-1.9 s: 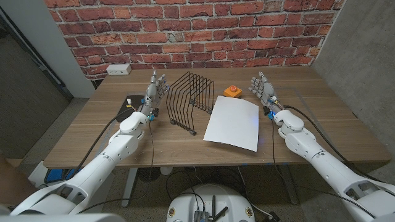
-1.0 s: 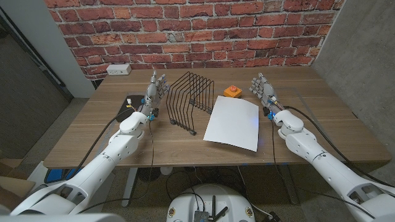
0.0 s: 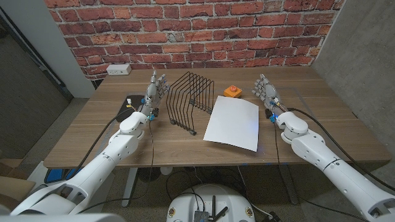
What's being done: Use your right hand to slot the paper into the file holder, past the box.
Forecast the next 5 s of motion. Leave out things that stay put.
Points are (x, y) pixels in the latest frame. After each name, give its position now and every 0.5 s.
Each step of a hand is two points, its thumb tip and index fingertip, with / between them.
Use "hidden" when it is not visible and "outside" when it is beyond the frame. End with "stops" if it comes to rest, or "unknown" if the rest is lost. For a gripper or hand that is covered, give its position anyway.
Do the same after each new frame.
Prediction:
right robot hand: (262, 75)/(257, 80) (264, 75)/(259, 83) (266, 77)/(262, 87) (267, 80)/(266, 91) (267, 83)/(269, 94) (268, 87)/(271, 98) (267, 91)/(271, 102) (266, 93)/(269, 105) (263, 95)/(266, 107) (261, 97)/(264, 109) (260, 99)/(262, 111)

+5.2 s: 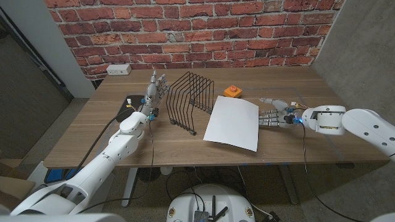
right robot hand: (260, 99)/(261, 112) (259, 102)/(259, 114) (257, 104)/(257, 115) (255, 104)/(255, 116) (253, 104)/(254, 116) (252, 105)/(253, 115) (251, 106)/(252, 115) (250, 107)/(252, 114) (249, 108)/(251, 114) stops

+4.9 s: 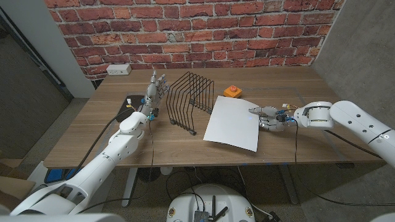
white sheet of paper: (234, 122) (234, 123) (235, 123) (235, 123) (235, 122) (237, 121) (238, 119) (238, 118) (241, 115) (243, 112) (246, 111)
right robot hand: (249, 110)/(251, 113) (249, 110)/(251, 113) (250, 110)/(251, 113) (250, 110)/(251, 113) (251, 108)/(252, 111) (252, 106)/(253, 110) (251, 104)/(253, 107) (251, 101)/(252, 104) (251, 97)/(253, 100) (253, 94)/(255, 97) (255, 91)/(257, 94)

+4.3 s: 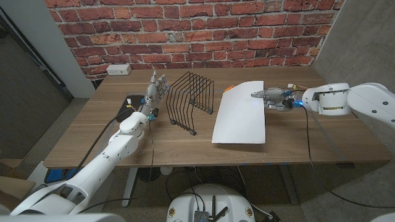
white sheet of paper: (242, 113) (245, 112) (248, 110) (251, 109) (256, 106) (259, 103) (261, 99) (260, 91) (255, 79) (255, 76) (255, 71)
right robot hand: (252, 95)/(254, 98) (254, 92)/(256, 95) (257, 90)/(259, 92) (259, 87)/(261, 89) (260, 84)/(262, 86) (261, 80)/(262, 81) (259, 76)/(261, 76) (257, 71)/(259, 71) (253, 66)/(255, 64) (250, 62)/(252, 59) (251, 58)/(252, 54)

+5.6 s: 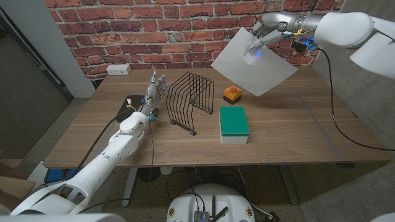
white sheet of paper: (253, 63) (249, 58) (245, 54) (240, 51) (235, 49) (229, 50) (223, 50) (217, 51) (213, 52) (209, 55) (205, 58)
right robot hand: (250, 51)/(251, 47) (247, 49)/(247, 45) (243, 47)/(243, 43) (239, 46)/(239, 41) (234, 44)/(233, 40) (229, 44)/(227, 39) (223, 43)/(221, 38) (218, 43)/(215, 38) (215, 43)/(211, 39) (211, 45)/(206, 41) (206, 47)/(202, 43)

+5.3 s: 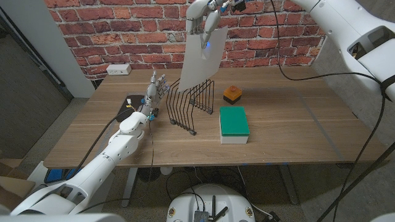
white sheet of paper: (202, 59) (200, 62) (199, 65) (197, 68) (195, 72) (194, 75) (193, 77) (193, 80) (193, 83) (193, 86) (193, 88)
right robot hand: (204, 47)/(199, 45) (201, 49)/(196, 47) (200, 52)/(195, 49) (198, 55)/(193, 52) (196, 58)/(192, 55) (194, 61)/(190, 58) (193, 64)/(188, 61) (192, 67)/(188, 64) (192, 71)/(188, 69) (192, 74)/(188, 73) (191, 76)/(188, 75)

